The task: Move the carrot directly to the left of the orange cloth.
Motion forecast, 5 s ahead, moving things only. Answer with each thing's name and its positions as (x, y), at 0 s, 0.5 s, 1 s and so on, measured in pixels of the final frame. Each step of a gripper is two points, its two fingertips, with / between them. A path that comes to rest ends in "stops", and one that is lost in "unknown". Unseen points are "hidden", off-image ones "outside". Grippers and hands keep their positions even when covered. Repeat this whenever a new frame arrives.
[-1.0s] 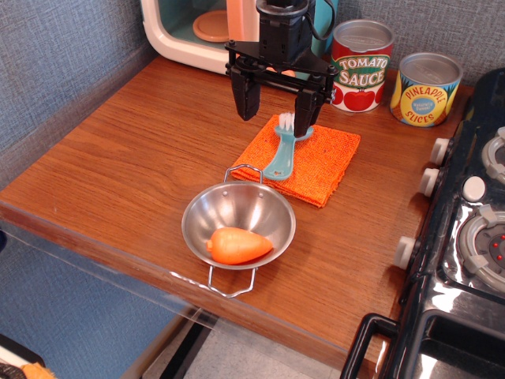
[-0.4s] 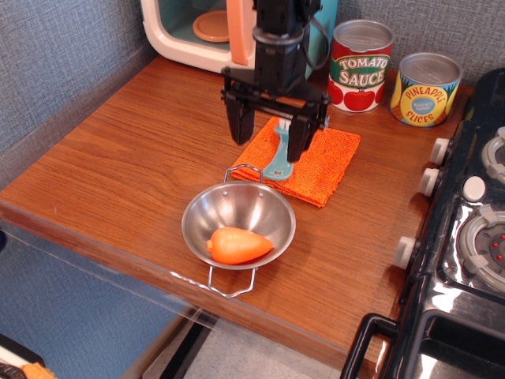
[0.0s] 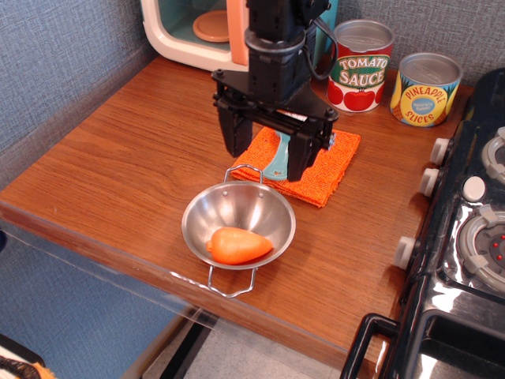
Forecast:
orange toy carrot: (239, 246) (239, 246) (239, 246) (225, 242) (222, 242) (229, 218) (243, 182) (219, 133) (196, 114) (208, 119) (219, 124)
steel bowl with wire handles: (238, 226) (238, 226) (239, 228) (234, 228) stops
black robot gripper: (236, 156)/(294, 180) (227, 208)/(282, 241) (215, 228)/(264, 263) (194, 235)/(244, 266) (191, 236)/(241, 264) (212, 215)/(251, 236) (230, 180)/(267, 194) (206, 130)/(242, 143) (184, 113)/(215, 125) (189, 119)/(228, 130) (192, 95)/(238, 107)

